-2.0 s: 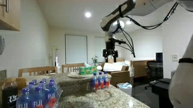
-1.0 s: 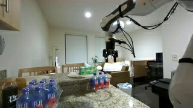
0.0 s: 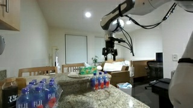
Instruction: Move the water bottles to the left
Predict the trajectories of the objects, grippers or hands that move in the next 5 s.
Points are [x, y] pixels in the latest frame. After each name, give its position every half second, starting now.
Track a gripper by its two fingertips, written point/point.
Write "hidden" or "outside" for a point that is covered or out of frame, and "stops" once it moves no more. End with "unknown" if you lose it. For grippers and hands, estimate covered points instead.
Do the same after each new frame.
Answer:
gripper: [114, 61]/[107, 61] [105, 59]/[98, 59] [101, 64]/[94, 64] [100, 64]/[93, 64] [97, 69]/[90, 70] [96, 73]/[89, 74] [96, 75]/[88, 76] [96, 75]/[90, 76] [95, 79]/[93, 80] [96, 76]/[91, 77] [101, 73]/[93, 75]

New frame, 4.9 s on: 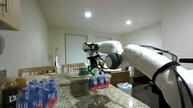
Fiji water bottle with blue cap: [94, 83] [94, 83] [94, 83] [94, 83] [94, 83] [93, 83] [91, 83] [88, 83] [84, 83] [77, 83] [66, 86]
gripper: [100, 73]/[92, 75] [99, 73]/[91, 75] [99, 73]/[91, 74] [98, 74]/[90, 75] [96, 75]/[91, 75] [95, 75]/[92, 76] [92, 76]/[90, 76] [87, 77]/[84, 77] [85, 74]/[82, 74] [78, 74]/[75, 75] [69, 77]/[65, 77]

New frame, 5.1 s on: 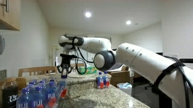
Fiji water bottle with blue cap: [63, 87] [63, 87] [62, 87] [63, 86] [66, 86] [66, 86] [65, 86] [65, 86] stops
gripper: [66, 78]/[62, 78] [66, 78]/[62, 78] [66, 78]/[62, 78] [67, 77]/[63, 77] [69, 76]/[65, 77] [68, 76]/[65, 77] [67, 76]/[64, 76] [67, 77]/[63, 77] [67, 77]/[63, 78] [69, 76]/[61, 77] [70, 76]/[61, 77]

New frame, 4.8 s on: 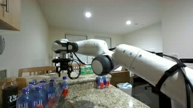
gripper: [70, 76]/[60, 77] [72, 76]/[62, 76] [77, 72]/[68, 73] [83, 71]/[75, 72] [90, 70]/[82, 71] [95, 70]/[87, 71] [99, 71]/[91, 72] [102, 71]/[95, 73] [104, 72]/[97, 73] [104, 73]/[98, 74] [102, 74]/[99, 75]

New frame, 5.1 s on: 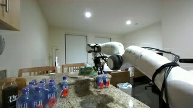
Fiji water bottle with blue cap: [100, 81] [100, 81] [98, 81] [91, 80] [85, 82] [79, 83] [75, 84] [70, 86] [74, 86] [76, 86] [76, 86]
gripper: [102, 74]/[99, 75] [102, 74]/[100, 75] [100, 74]/[97, 75] [93, 72]/[91, 73] [87, 73]/[85, 73] [80, 77]/[77, 77] [73, 78]/[70, 78] [72, 78]/[68, 78] [75, 78]/[72, 79] [78, 77]/[75, 78] [78, 77]/[75, 78]

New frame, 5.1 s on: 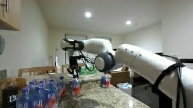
Fiji water bottle with blue cap: [76, 86] [75, 86] [71, 86] [71, 86] [71, 86] [71, 86] [72, 86] [73, 86] [72, 86] [70, 86] [70, 87]
gripper: [78, 77]/[75, 78] [77, 78]/[74, 78] [74, 78]/[71, 79] [74, 78]/[70, 79] [74, 78]/[70, 79] [74, 78]/[70, 79] [75, 78]/[71, 79] [75, 78]/[72, 79] [75, 78]/[71, 79] [73, 77]/[69, 78] [73, 78]/[69, 79]

